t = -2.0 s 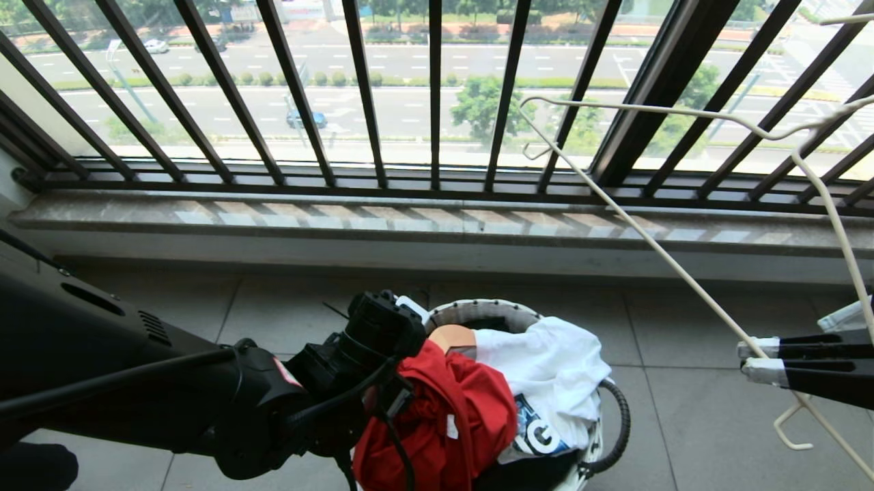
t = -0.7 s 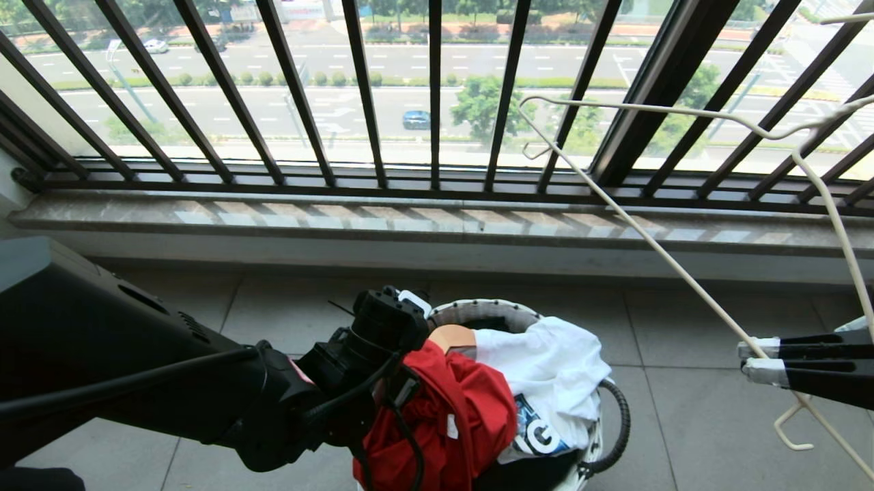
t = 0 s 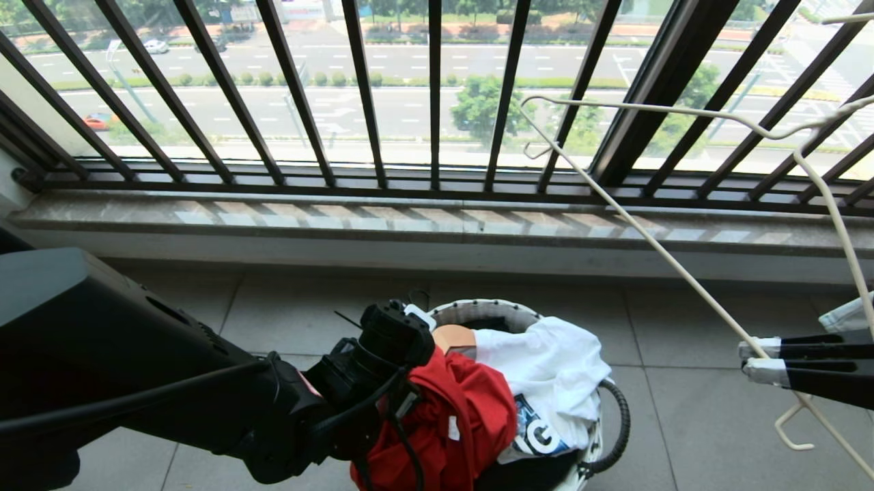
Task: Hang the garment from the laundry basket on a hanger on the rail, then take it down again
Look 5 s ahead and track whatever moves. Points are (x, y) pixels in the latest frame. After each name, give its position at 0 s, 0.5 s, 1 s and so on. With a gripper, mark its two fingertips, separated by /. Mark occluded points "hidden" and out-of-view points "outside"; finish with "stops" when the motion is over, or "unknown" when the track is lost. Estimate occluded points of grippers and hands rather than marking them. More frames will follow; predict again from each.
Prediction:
red T-shirt: (436, 423) (436, 423) (437, 422) (437, 420) (436, 415) (436, 411) (433, 407) (429, 401) stops
white wire hanger: (755, 232) (755, 232) (755, 232) (755, 232) (755, 233) (754, 233) (725, 251) (725, 249) (741, 234) (746, 228) (748, 229)
robot's left gripper: (364, 343)/(417, 385) (379, 342)/(433, 381) (386, 347)/(439, 387) (398, 355)/(425, 375) (409, 358)/(411, 360) (400, 331)/(403, 333) (391, 306)/(394, 307) (389, 278)/(392, 279) (401, 269)/(405, 270) (403, 260)/(407, 261) (397, 241)/(400, 241)
robot's right gripper: (751, 362)/(748, 350) (751, 361)/(749, 349) (751, 361)/(749, 349) (751, 361)/(749, 349) (752, 361)/(749, 349) (751, 358)/(749, 346) (719, 383)/(716, 371) (721, 363)/(718, 352) (730, 333)/(728, 324) stops

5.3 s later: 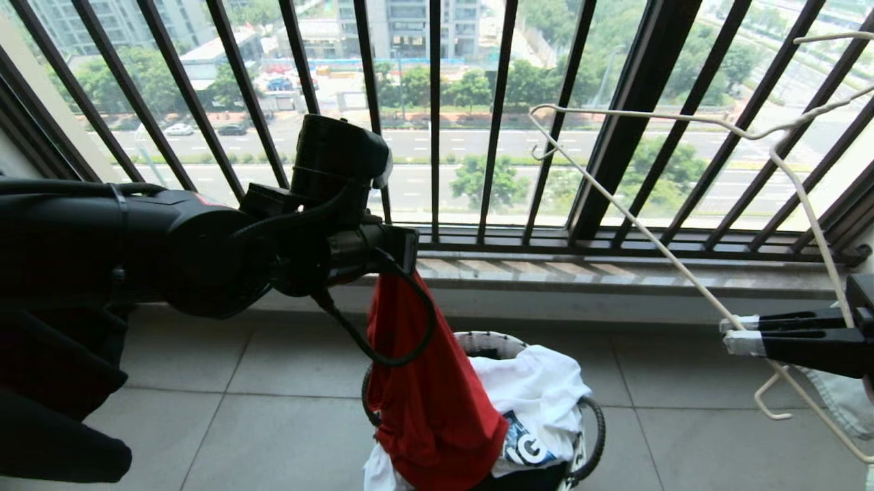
red T-shirt: (430, 400) (433, 400) (429, 400) (428, 400) (424, 394) (418, 387) stops
white wire hanger: (748, 229) (747, 229) (747, 229) (748, 230) (704, 269) (627, 338) (593, 373) (562, 370) (556, 349) (562, 341) (563, 346)
robot's left gripper: (397, 240)/(401, 240) (406, 231)/(410, 232) (406, 231)/(409, 231) (406, 229)/(409, 230) (394, 212)/(397, 212) (387, 203)/(390, 202) (385, 202)/(388, 201) (389, 204)/(392, 204) (397, 209)/(400, 209) (392, 208)/(395, 208) (413, 230)/(416, 230)
robot's right gripper: (730, 335)/(728, 326) (728, 335)/(727, 327) (729, 336)/(727, 327) (728, 336)/(727, 328) (697, 368)/(696, 358) (651, 453)/(649, 440) outside/(634, 485) (597, 489)/(595, 475) (575, 474)/(575, 461) (580, 441)/(581, 430) (577, 463)/(578, 451)

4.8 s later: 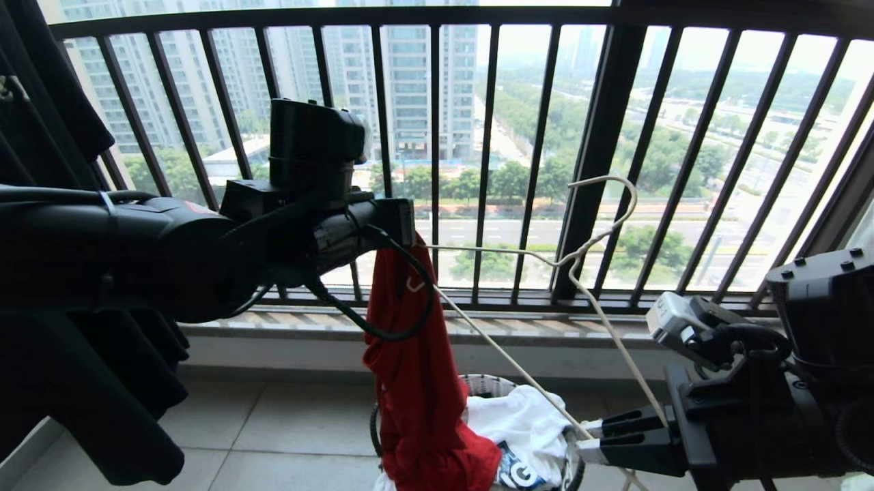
white wire hanger: (564, 341) (561, 355) (557, 368) (561, 368) (567, 363) (562, 372) (556, 383) (556, 381) (556, 378) (563, 371) (569, 363)
robot's left gripper: (398, 213)/(402, 213) (415, 234)/(418, 234) (431, 254)/(434, 254) (409, 238)/(413, 238) (387, 221)/(391, 221) (397, 223)/(401, 223) (417, 246)/(420, 246) (436, 255)/(440, 255) (465, 277)/(469, 277) (441, 251)/(445, 252) (373, 204)/(377, 204)
robot's right gripper: (580, 445)/(581, 434) (576, 483)/(577, 470) outside (596, 469)/(596, 456) (599, 469)/(600, 456) (595, 472)/(596, 459) outside outside outside/(587, 488) (596, 482)/(596, 468) (601, 473)/(602, 460)

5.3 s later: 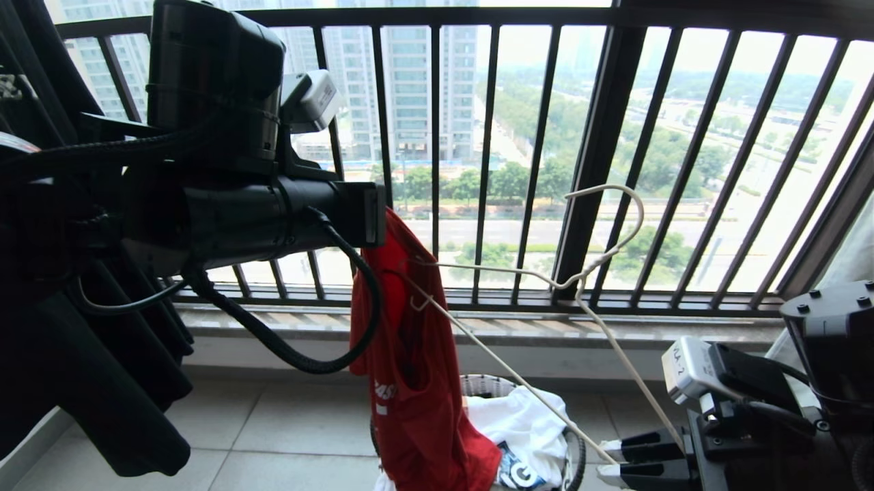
red T-shirt: (414, 366) (418, 379) (414, 387) (418, 389) (423, 399) (427, 398) (418, 392) (403, 386) (403, 382) (420, 379) (427, 378)
white wire hanger: (571, 359) (562, 373) (552, 393) (559, 383) (558, 388) (552, 396) (548, 408) (546, 423) (551, 410) (567, 373) (574, 360)
robot's left gripper: (379, 209)/(383, 209) (393, 225)/(397, 225) (397, 222)/(401, 222) (414, 235)/(418, 235) (448, 270)/(452, 271) (470, 290)/(475, 291) (492, 291)/(497, 292) (444, 263)/(448, 264) (398, 237)/(402, 238) (403, 249)/(407, 250) (408, 255)/(412, 256)
robot's right gripper: (601, 465)/(602, 451) outside/(596, 478) outside outside/(597, 480) outside/(599, 483) outside outside outside outside (604, 484)/(603, 469) (609, 452)/(609, 439)

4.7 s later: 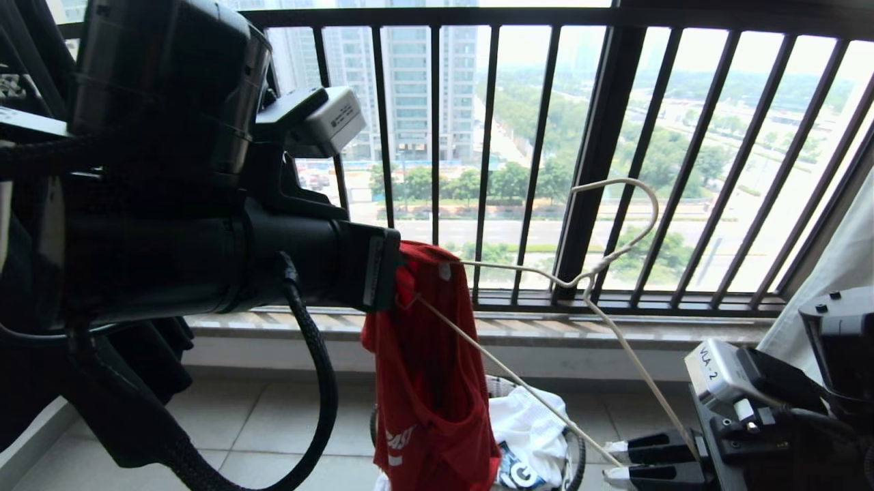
red T-shirt: (429, 378) (425, 379) (421, 380) (418, 382) (417, 385) (416, 389) (415, 391) (414, 389) (413, 388) (418, 381) (430, 367)
white wire hanger: (575, 356) (572, 363) (570, 369) (567, 375) (565, 379) (563, 383) (558, 389) (548, 396) (539, 404) (539, 394) (551, 363)
robot's left gripper: (405, 254)/(409, 255) (377, 228)/(382, 228) (360, 213)/(365, 213) (395, 242)/(399, 242) (367, 231)/(371, 231) (388, 229)/(392, 229) (406, 237)/(411, 238) (439, 256)/(443, 257) (444, 266)/(448, 267) (465, 255)/(469, 256) (417, 226)/(422, 227)
robot's right gripper: (607, 466)/(606, 452) (611, 449)/(611, 436) (612, 457)/(611, 443) outside/(598, 487) outside outside outside/(598, 488) outside outside (572, 487)/(572, 472) (582, 414)/(583, 404)

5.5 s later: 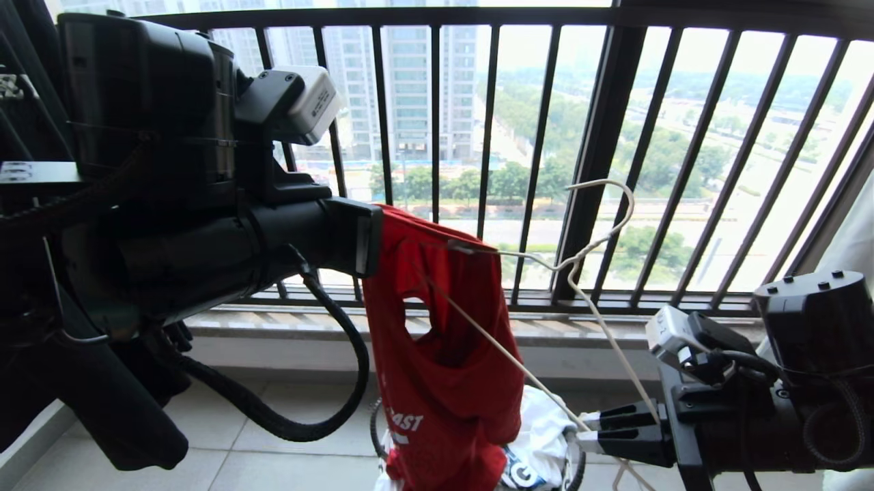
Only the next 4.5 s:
red T-shirt: (441, 353) (421, 368) (399, 382) (392, 395) (434, 385) (445, 382) (456, 380) (456, 372) (449, 361) (441, 350)
white wire hanger: (561, 334) (552, 359) (519, 415) (505, 433) (545, 367) (548, 349) (552, 332) stops
robot's left gripper: (378, 210)/(382, 211) (365, 208)/(369, 209) (372, 213)/(376, 214) (420, 245)/(424, 247) (435, 243)/(440, 245) (492, 227)/(497, 229) (556, 230)/(561, 232) (536, 260)/(542, 263) (480, 193)/(485, 195) (480, 126)/(485, 127)
robot's right gripper: (581, 434)/(582, 423) (580, 456)/(581, 444) outside outside (571, 483)/(571, 468) (569, 473)/(569, 458) (568, 474)/(567, 459) (561, 432)/(562, 420) (567, 425)/(567, 413) (555, 458)/(555, 444)

